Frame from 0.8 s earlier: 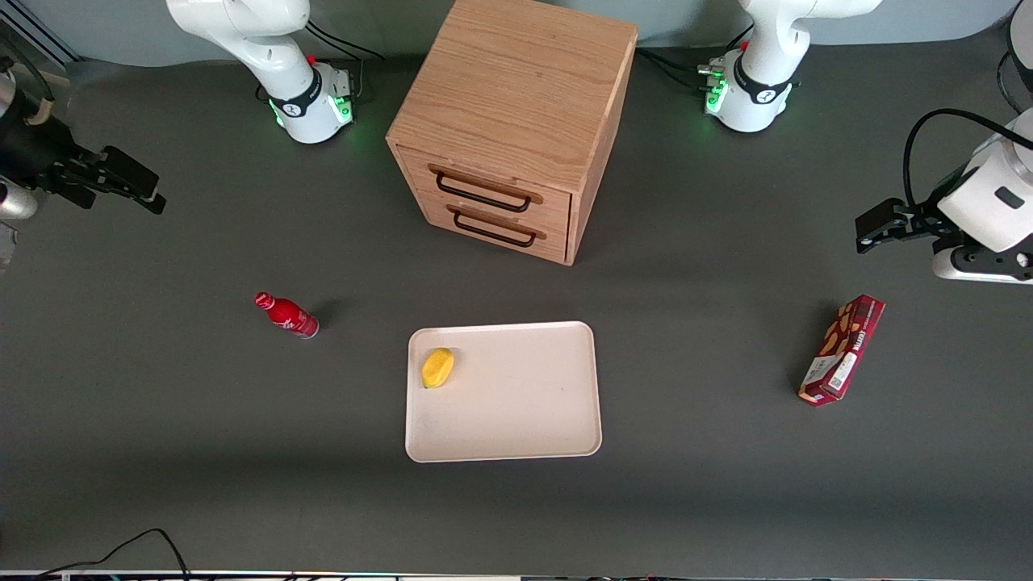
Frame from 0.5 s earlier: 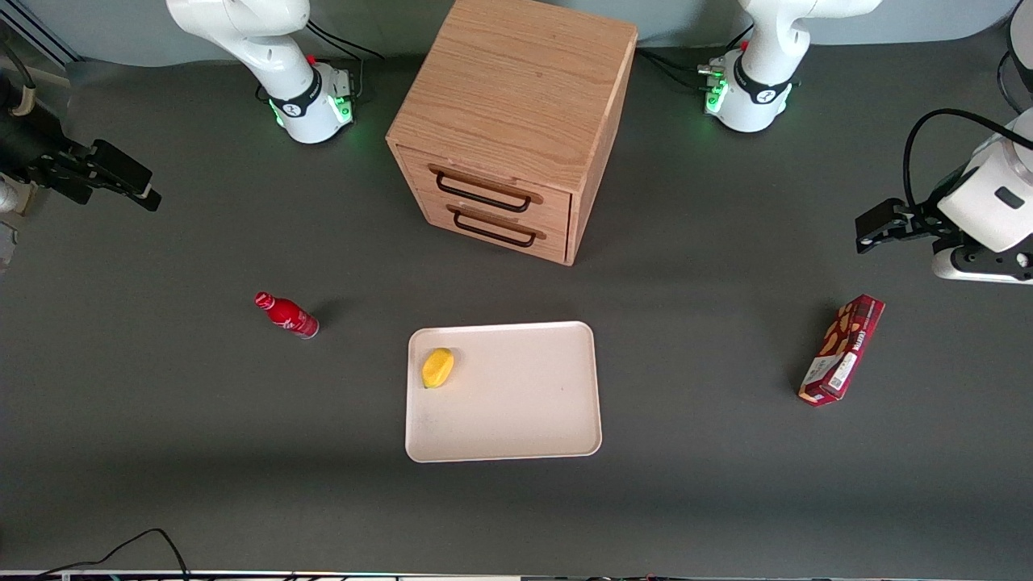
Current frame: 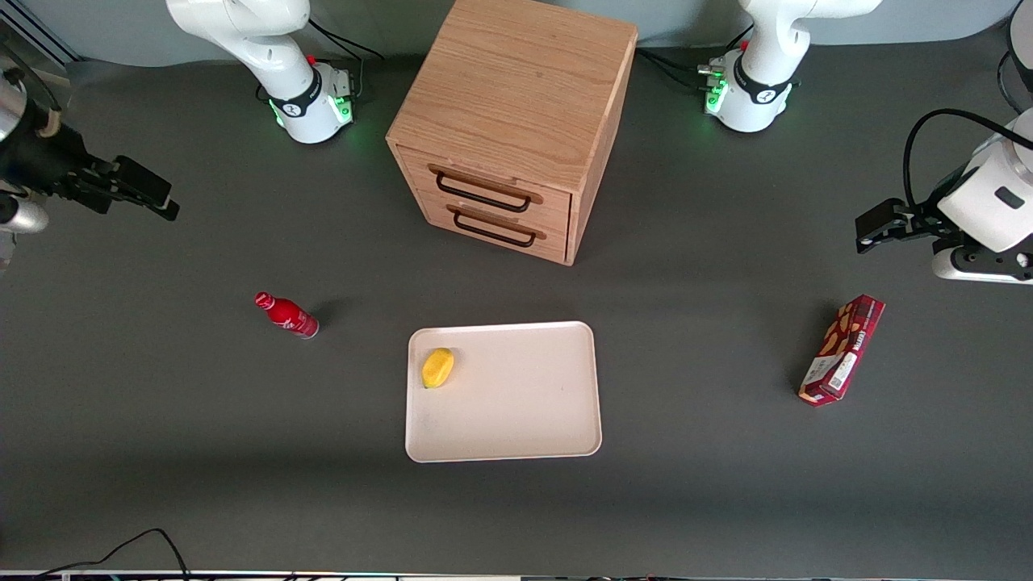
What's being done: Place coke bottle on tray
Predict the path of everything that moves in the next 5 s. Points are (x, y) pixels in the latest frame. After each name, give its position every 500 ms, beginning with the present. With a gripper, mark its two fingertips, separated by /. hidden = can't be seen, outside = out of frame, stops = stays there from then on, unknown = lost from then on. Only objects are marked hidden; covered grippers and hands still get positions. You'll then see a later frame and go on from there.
red coke bottle: (289, 315) (289, 315) (289, 315) (289, 315) (292, 317) (287, 327) (339, 358) (387, 388) (413, 407) (427, 416) (430, 417)
gripper: (113, 210)/(176, 216) (193, 296)/(245, 300) (238, 303)/(282, 309) (249, 298)/(289, 303) (266, 301)/(280, 303) (254, 306)/(269, 308) (263, 299)/(283, 300) (361, 372)/(378, 375) (399, 401)/(414, 404) (404, 400)/(419, 403) (383, 409)/(419, 418)

